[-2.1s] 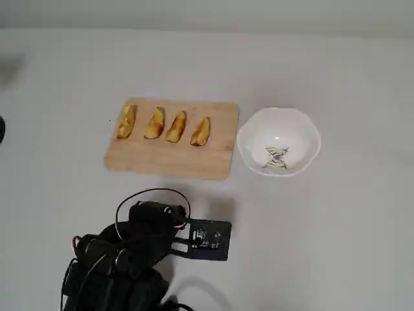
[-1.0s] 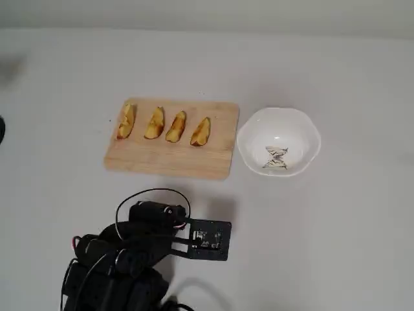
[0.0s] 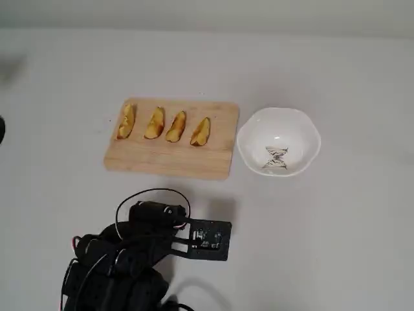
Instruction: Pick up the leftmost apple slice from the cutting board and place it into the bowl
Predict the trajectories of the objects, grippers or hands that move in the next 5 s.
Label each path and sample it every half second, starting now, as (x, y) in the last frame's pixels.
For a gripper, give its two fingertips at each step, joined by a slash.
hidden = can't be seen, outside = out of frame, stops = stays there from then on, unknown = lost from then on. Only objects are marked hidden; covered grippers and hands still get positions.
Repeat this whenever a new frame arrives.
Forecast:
apple slice: (127, 121) (127, 121) (127, 121) (127, 121) (127, 121) (127, 121) (127, 121) (122, 111) (176, 107) (251, 108) (262, 133)
black robot gripper: (159, 218)/(158, 223) (148, 217)/(149, 222) (126, 200)/(132, 205) (117, 156)/(129, 162) (115, 125)/(131, 132) (118, 122)/(134, 131) (120, 121)/(133, 129) (118, 113)/(126, 122) (173, 103)/(174, 114) (252, 102)/(246, 114) (263, 125)/(257, 137)

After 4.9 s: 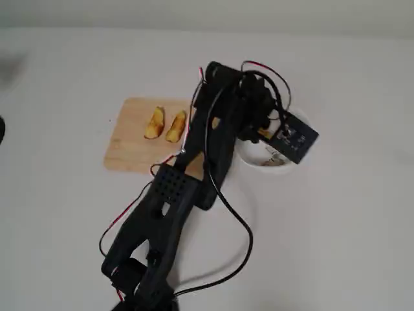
apple slice: (259, 132) (272, 137) stops
black robot gripper: (261, 126)/(256, 136) (272, 124)/(263, 141) (267, 106)/(258, 122) (229, 104)/(222, 119) (138, 186)/(140, 198) (129, 213)/(131, 219) (137, 215)/(139, 221) (140, 217)/(142, 222) (144, 218)/(145, 223) stops

